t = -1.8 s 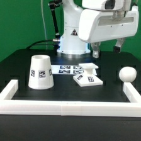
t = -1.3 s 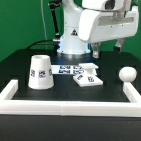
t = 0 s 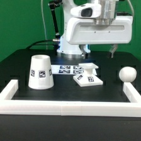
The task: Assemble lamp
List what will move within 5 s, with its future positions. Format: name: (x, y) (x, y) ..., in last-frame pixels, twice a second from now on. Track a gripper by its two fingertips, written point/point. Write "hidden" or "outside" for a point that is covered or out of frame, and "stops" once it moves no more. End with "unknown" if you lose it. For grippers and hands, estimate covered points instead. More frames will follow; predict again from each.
white square lamp base: (88, 76) (88, 76) (88, 76) (88, 76) (88, 76) (89, 76) (92, 79) (101, 84) (108, 89) (114, 94) (115, 94)
gripper: (86, 58)/(107, 57) (80, 61)/(99, 60) (78, 64)/(96, 62) (79, 67)/(97, 64) (81, 69)/(96, 67) (81, 69)/(95, 67) (84, 70)/(98, 69) (93, 76)/(109, 75) (100, 82)/(117, 81) (107, 88)/(126, 86) (109, 89)/(128, 87)

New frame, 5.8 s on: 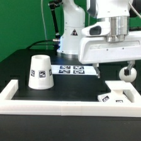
white lamp bulb: (128, 74) (128, 74) (128, 74) (128, 74) (128, 74) (128, 74) (128, 74) (128, 74) (127, 74) (124, 73) (120, 73)
gripper: (102, 76)/(125, 74) (109, 65)/(130, 63) (109, 65)/(130, 64) (108, 65)/(128, 66) (113, 65)/(131, 66) (117, 66)/(136, 68) (114, 65)/(134, 66) (110, 65)/(131, 66) (113, 67)/(133, 69) (111, 67)/(130, 70) (111, 68)/(131, 71)

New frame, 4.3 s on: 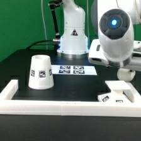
white lamp bulb: (126, 74) (121, 73) (117, 72) (114, 71) (112, 70) (112, 67) (113, 63) (111, 64) (110, 59) (108, 57) (108, 56)
gripper: (111, 67)/(130, 70) (114, 66)/(134, 69) (105, 66)/(124, 70) (102, 70)/(120, 75) (104, 71)/(118, 75) (104, 68)/(120, 69) (103, 65)/(120, 66) (101, 66)/(119, 65) (98, 60)/(117, 59) (97, 57)/(116, 55) (97, 57)/(116, 55)

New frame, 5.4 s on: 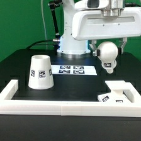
white lamp bulb: (108, 56) (109, 55) (110, 55) (112, 54) (115, 53) (117, 56) (121, 59) (121, 60) (121, 61) (121, 63) (120, 65)
gripper: (99, 55)/(117, 54) (100, 55)/(118, 53) (106, 48)/(120, 50) (107, 48)/(120, 50) (110, 47)/(123, 49) (113, 49)/(127, 51) (116, 52)/(130, 54) (111, 53)/(125, 56) (115, 54)/(128, 57) (116, 56)/(129, 59) (116, 59)/(129, 61)

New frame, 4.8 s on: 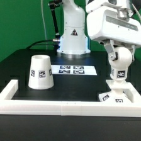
white lamp bulb: (120, 65) (120, 65) (119, 65) (118, 65) (118, 65) (118, 66) (116, 66) (117, 66) (118, 65) (118, 65) (117, 65)
gripper: (116, 59)/(128, 61) (116, 58)/(129, 61) (114, 59)/(127, 62) (114, 59)/(128, 63) (114, 51)/(130, 56) (115, 48)/(131, 53) (115, 52)/(131, 53) (119, 53)/(136, 51) (117, 55)/(134, 52) (110, 59)/(127, 57) (108, 63)/(125, 60)

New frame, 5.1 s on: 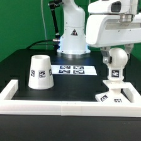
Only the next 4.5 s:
white square lamp base: (114, 95) (114, 95) (117, 94) stops
white lamp bulb: (116, 65) (116, 65) (120, 65) (120, 65) (120, 66) (121, 66) stops
gripper: (110, 62)/(123, 60) (109, 62)/(124, 60) (110, 61)/(131, 61) (110, 60)/(132, 62) (110, 60)/(131, 63) (109, 61)/(135, 62) (110, 62)/(133, 61) (116, 66)/(130, 62) (122, 66)/(125, 61) (123, 65)/(122, 61)

